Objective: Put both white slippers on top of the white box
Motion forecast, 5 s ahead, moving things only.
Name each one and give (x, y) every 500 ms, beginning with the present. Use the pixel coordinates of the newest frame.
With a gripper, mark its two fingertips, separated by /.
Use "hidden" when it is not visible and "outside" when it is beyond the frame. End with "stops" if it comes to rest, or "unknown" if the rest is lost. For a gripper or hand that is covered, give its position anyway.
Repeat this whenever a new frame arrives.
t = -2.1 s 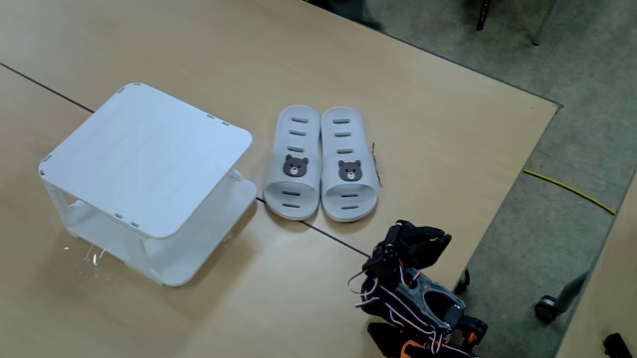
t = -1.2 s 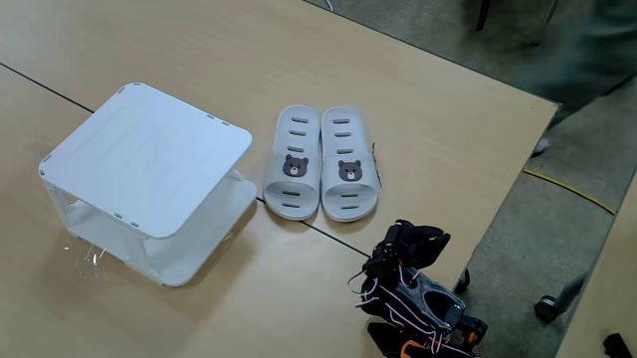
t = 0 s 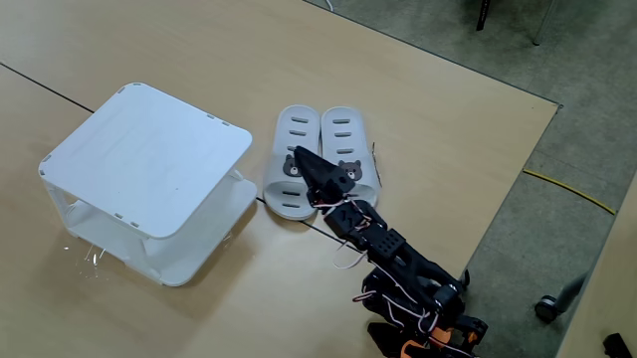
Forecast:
white slipper with bear: (294, 163) (294, 163) (294, 163) (294, 163) (294, 163) (294, 161) (295, 159) (295, 155) (295, 131) (297, 85) (219, 115)
black robot gripper: (298, 146)/(294, 151) (290, 187)/(289, 193) (289, 211)/(290, 218) (292, 201)/(291, 212) (289, 182)/(286, 199) (292, 165)/(289, 188) (295, 150)/(292, 179) (298, 145)/(296, 173) (299, 124)/(299, 149) (302, 76)/(303, 103) (231, 104)/(239, 130)

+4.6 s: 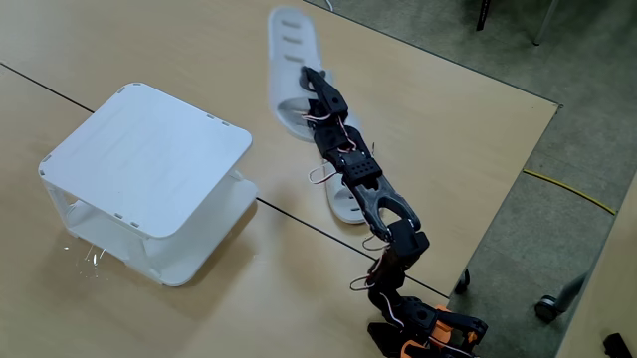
white slipper with bear: (298, 76) (199, 125) (117, 166) (114, 169) (120, 173) stops
black robot gripper: (303, 67)/(304, 93) (214, 114)/(223, 139) (138, 152)/(155, 177) (131, 153)/(147, 180) (136, 151)/(151, 181) (141, 153)/(154, 184) (144, 153)/(156, 183) (172, 157)/(178, 182) (260, 159)/(260, 183) (314, 180)/(315, 198) (329, 196)/(330, 209)

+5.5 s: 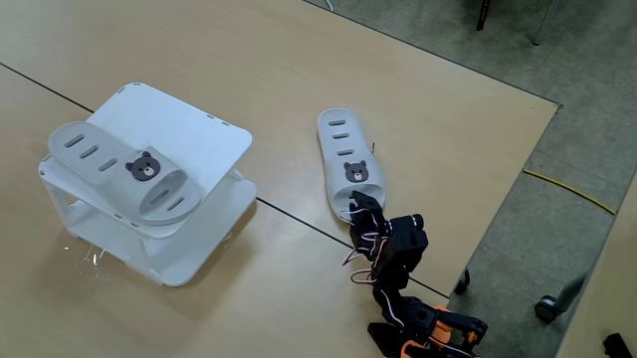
white slipper with bear: (350, 166) (350, 166) (350, 165) (354, 142) (360, 100) (307, 88) (230, 105) (207, 115) (184, 124) (175, 129) (176, 130)
black robot gripper: (352, 191)/(349, 205) (354, 177)/(346, 198) (353, 159)/(347, 183) (356, 125)/(351, 148) (363, 79)/(357, 99) (309, 68)/(309, 91) (229, 86)/(238, 115) (203, 96)/(214, 128) (176, 107)/(191, 141) (166, 112)/(183, 146) (169, 120)/(185, 149)

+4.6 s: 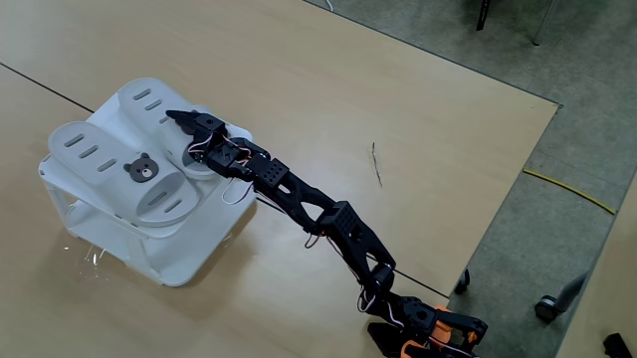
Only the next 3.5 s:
black robot gripper: (165, 112)/(182, 146) (170, 122)/(185, 150) (175, 123)/(191, 152) (177, 123)/(193, 153) (180, 119)/(196, 151) (197, 118)/(207, 148) (221, 119)/(222, 146) (318, 134)/(309, 141)

